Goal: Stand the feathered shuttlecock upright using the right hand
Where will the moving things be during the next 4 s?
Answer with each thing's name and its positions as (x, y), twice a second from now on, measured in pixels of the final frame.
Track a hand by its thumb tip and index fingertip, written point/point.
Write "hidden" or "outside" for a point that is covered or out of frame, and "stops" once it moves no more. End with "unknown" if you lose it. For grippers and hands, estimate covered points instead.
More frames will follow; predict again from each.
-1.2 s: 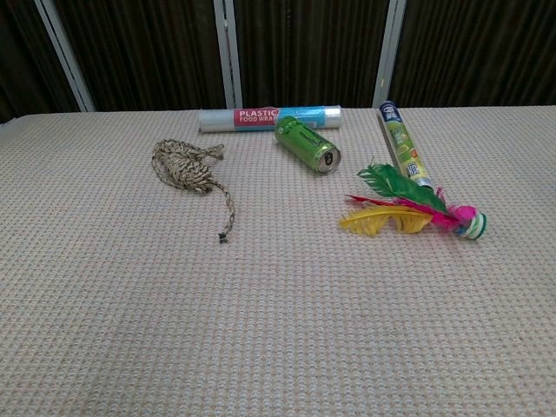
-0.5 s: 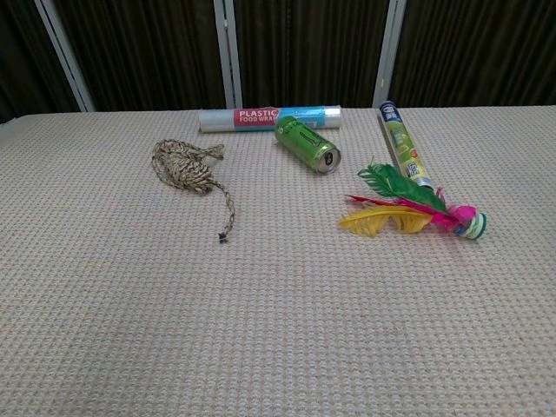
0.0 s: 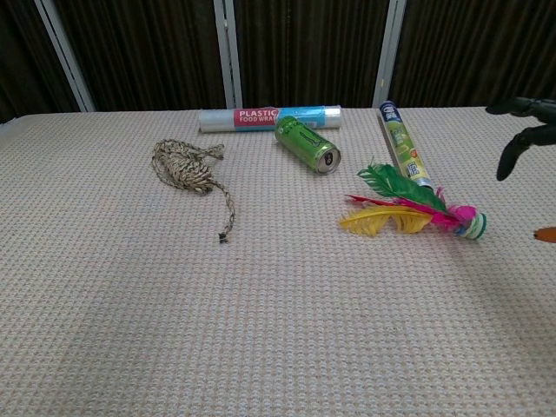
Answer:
colorful feathered shuttlecock: (415, 206) (415, 206) (415, 204) (415, 205) (416, 202) (439, 190) (481, 176) (507, 174) (505, 175)
right robot hand: (535, 235)/(500, 178) (465, 241)/(431, 200) (435, 233)/(404, 199) (411, 239)/(386, 206) (404, 231)/(393, 210) (429, 202)/(435, 193) (494, 165)/(493, 152) (554, 155)/(524, 130) outside

